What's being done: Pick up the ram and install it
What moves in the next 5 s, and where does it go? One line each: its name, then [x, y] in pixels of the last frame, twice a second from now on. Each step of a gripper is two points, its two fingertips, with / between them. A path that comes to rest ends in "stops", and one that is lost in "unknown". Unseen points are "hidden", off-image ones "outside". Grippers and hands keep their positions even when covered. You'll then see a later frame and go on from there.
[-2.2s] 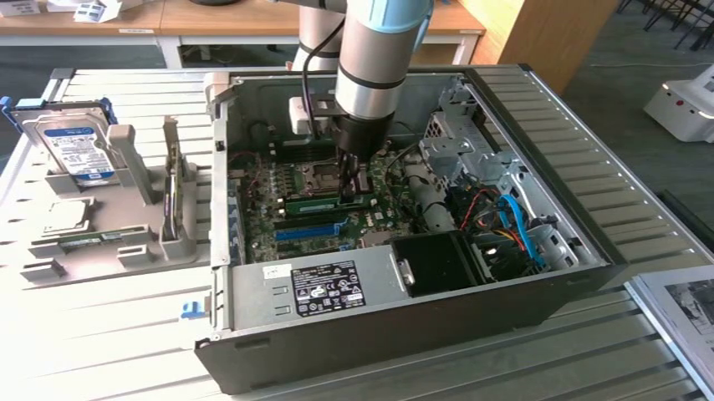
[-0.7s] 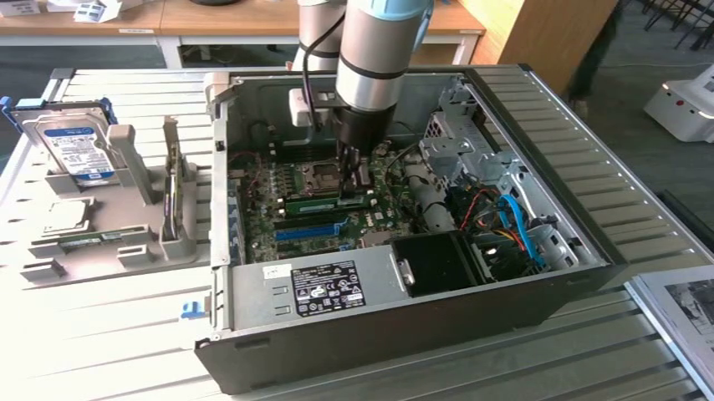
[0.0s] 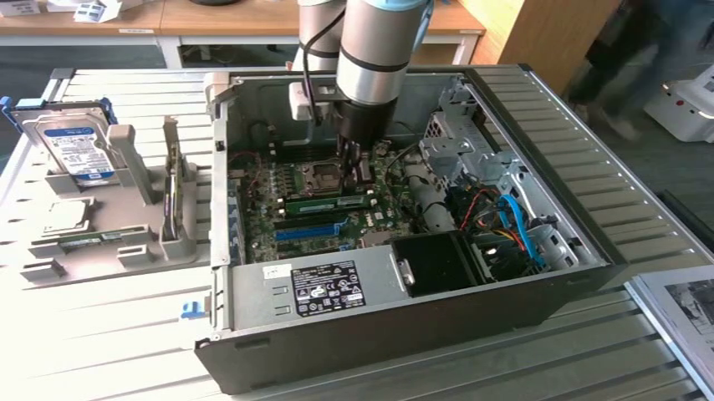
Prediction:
black robot gripper: [349, 193]/[348, 189] [350, 190]/[349, 187] [350, 187]/[349, 184] [350, 184]/[349, 181] [351, 181]/[350, 177] [351, 177]/[350, 174] [352, 174]/[351, 171] [352, 172]/[351, 168] [353, 169]/[352, 165] [353, 165]/[352, 162] [353, 162]/[352, 159]

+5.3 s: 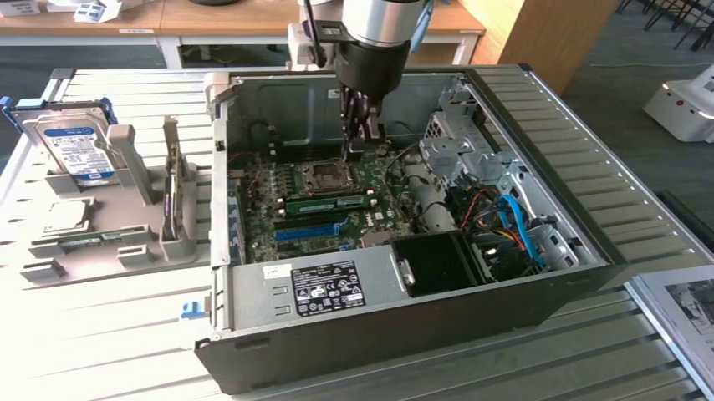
black robot gripper: [354, 160]/[353, 157] [354, 158]/[353, 155] [354, 156]/[353, 153] [355, 154]/[354, 150] [355, 152]/[354, 148] [355, 150]/[354, 146] stops

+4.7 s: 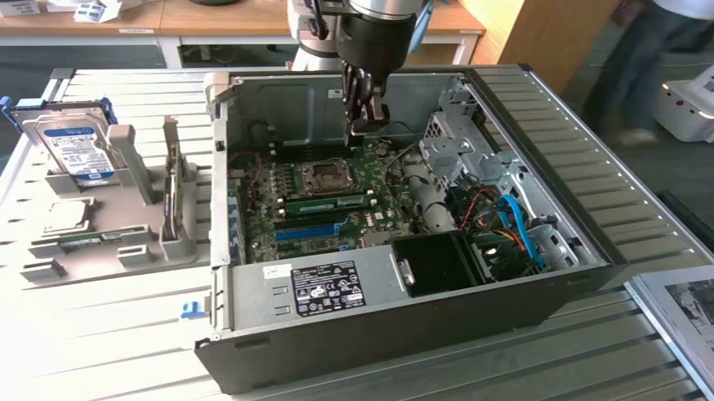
black robot gripper: [356, 146]/[355, 143] [356, 146]/[355, 143] [359, 146]/[358, 143] [362, 145]/[361, 142] [364, 145]/[363, 141] [368, 145]/[367, 141] [372, 144]/[371, 141] [375, 144]/[374, 140] [378, 144]/[377, 140] stops

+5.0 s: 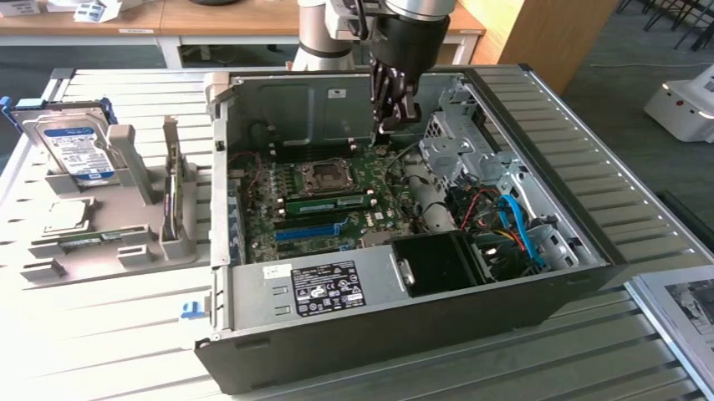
black robot gripper: [383, 144]/[382, 140] [382, 146]/[381, 142] [381, 148]/[380, 145] [380, 151]/[379, 148] [380, 154]/[379, 150] [379, 156]/[378, 153] [378, 159]/[377, 156] [377, 162]/[376, 158] [377, 164]/[376, 161] stops

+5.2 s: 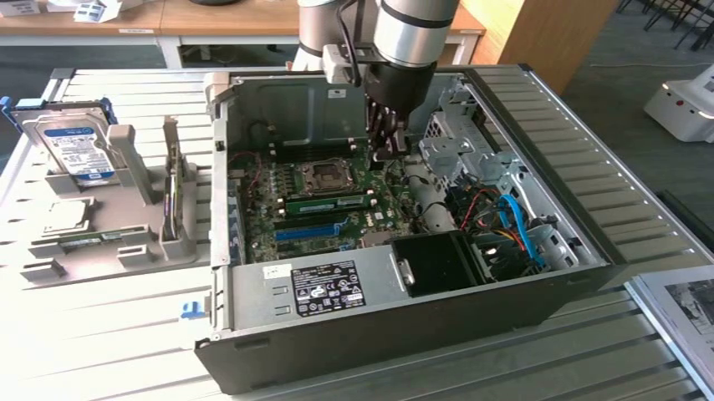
black robot gripper: [376, 169]/[375, 166] [376, 171]/[375, 168] [376, 173]/[375, 170] [375, 175]/[374, 172] [375, 177]/[374, 174] [375, 179]/[374, 176] [374, 181]/[373, 178] [374, 183]/[373, 179] [374, 185]/[373, 182] stops

